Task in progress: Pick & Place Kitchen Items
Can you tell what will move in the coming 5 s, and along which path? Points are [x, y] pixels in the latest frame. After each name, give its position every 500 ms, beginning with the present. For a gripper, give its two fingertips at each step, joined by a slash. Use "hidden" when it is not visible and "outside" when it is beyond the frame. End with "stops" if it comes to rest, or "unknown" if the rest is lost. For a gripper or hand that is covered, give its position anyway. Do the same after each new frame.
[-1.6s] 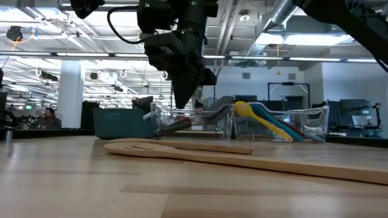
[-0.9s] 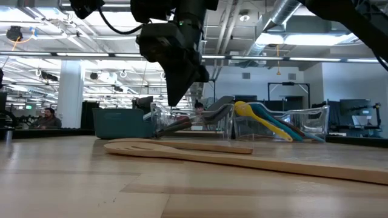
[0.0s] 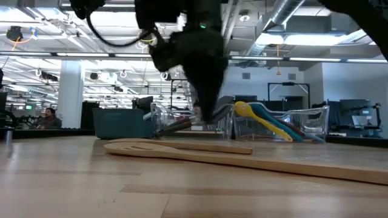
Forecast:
wooden slotted spoon: [179, 145] [179, 145] [179, 145] [180, 145] [181, 145] [182, 145] [182, 145] [179, 145] [173, 141] [171, 117] [183, 81]
robot's right gripper: [205, 120]/[205, 120] [186, 95]/[186, 95] [186, 101]/[192, 104] [185, 123]/[198, 126] [187, 143]/[197, 144] [189, 160]/[198, 159] [192, 159]/[196, 159] [192, 159]/[196, 159] [177, 145]/[182, 145] [185, 121]/[188, 120] [191, 82]/[194, 83]

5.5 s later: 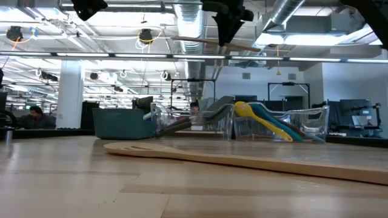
wooden slotted spoon: [215, 44] [233, 58] [253, 72] [265, 80] [274, 87] [278, 99] [278, 107] [278, 116] stops
robot's left gripper: [107, 6]/outside [107, 7]/outside [109, 10]/outside [111, 12]/outside [113, 15]/[111, 4] [114, 16]/[112, 5] [114, 16]/[113, 4] [114, 16]/[113, 4] [114, 16]/[113, 4] [117, 17]/[116, 4] [121, 57]/[118, 45]
robot's right gripper: [222, 47]/[225, 47] [240, 62]/[242, 61] [258, 78]/[261, 77] [272, 90]/[275, 88] [281, 96]/[284, 94] [285, 109]/[288, 107] [280, 112]/[288, 106] [270, 103]/[276, 97] [249, 51]/[253, 47] [242, 7]/[243, 7] outside

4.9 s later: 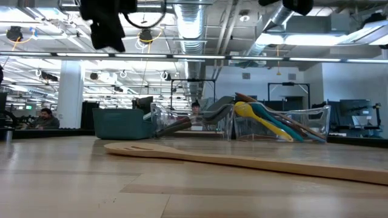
long wooden slotted spoon: [241, 161] [241, 161] [241, 161] [241, 161] [241, 161] [226, 155] [213, 153] [213, 153] [201, 151] [185, 149] [176, 147]
robot's left gripper: [123, 50]/[123, 37] [122, 68]/[116, 56] [118, 60]/[107, 47] [128, 53]/[119, 39] [134, 48]/[125, 33] stops
robot's right gripper: [260, 5]/[260, 5] [269, 9]/[269, 9] [227, 56]/[227, 56] [292, 110]/[292, 110] [280, 168]/[280, 168] [237, 156]/[237, 156] [202, 145]/[202, 145] [208, 149]/[208, 149] [224, 159]/[224, 159] [209, 152]/[209, 152] [203, 149]/[203, 149]

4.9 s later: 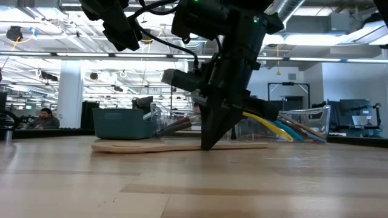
robot's left gripper: [135, 48]/[127, 32] [135, 47]/[127, 31] [135, 47]/[127, 31] [134, 47]/[127, 31] [109, 97]/[103, 85] [114, 104]/[110, 90] [135, 81]/[131, 63] [138, 76]/[135, 58] [142, 73]/[139, 53] [143, 71]/[141, 51] [122, 105]/[122, 92]
robot's right gripper: [204, 149]/[204, 149] [211, 152]/[211, 152] [221, 123]/[221, 123] [225, 57]/[225, 57] [235, 8]/[235, 8] outside outside outside outside [258, 24]/[258, 24] [257, 79]/[257, 79]

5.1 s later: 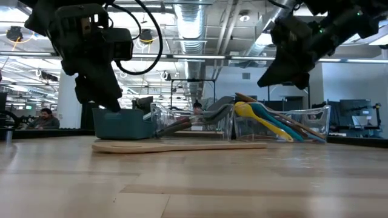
long wooden slotted spoon: [176, 147] [176, 147] [176, 147] [176, 147] [177, 145] [178, 138] [180, 132] [183, 132] stops
robot's left gripper: [118, 110]/[118, 98] [105, 125]/[107, 114] [124, 91]/[124, 87] [120, 114]/[120, 114] [115, 131]/[115, 131] [95, 142]/[95, 142] [96, 162]/[96, 162] [99, 161]/[99, 161] stops
robot's right gripper: [258, 85]/[258, 85] [255, 100]/[255, 100] [255, 100]/[255, 100] [255, 99]/[255, 99] [255, 99]/[255, 99] [255, 100]/[255, 100] [255, 100]/[255, 100] [249, 85]/[249, 85] [239, 81]/[239, 81] [244, 102]/[238, 102] [243, 123]/[231, 120]

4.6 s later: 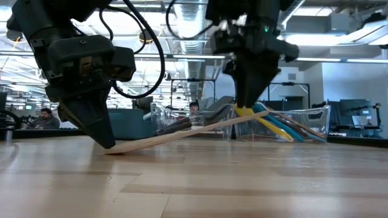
long wooden slotted spoon: [184, 133] [183, 134] [183, 134] [188, 132] [193, 130] [198, 96] [219, 49] [238, 35] [251, 40] [263, 45] [265, 42]
robot's left gripper: [99, 161]/[99, 161] [101, 160]/[101, 160] [102, 160]/[102, 160] [101, 161]/[101, 161] [129, 116]/[129, 115] [138, 45]/[139, 42] [138, 25]/[138, 24] [139, 26]/[139, 26] stops
robot's right gripper: [247, 108]/[239, 108] [244, 126]/[233, 123] [239, 132]/[232, 129] [245, 132]/[240, 131] [242, 131]/[238, 130] [239, 113]/[237, 113] [238, 54]/[239, 56] [263, 46]/[265, 46] [271, 73]/[274, 73] [272, 82]/[276, 82] [255, 54]/[258, 59]

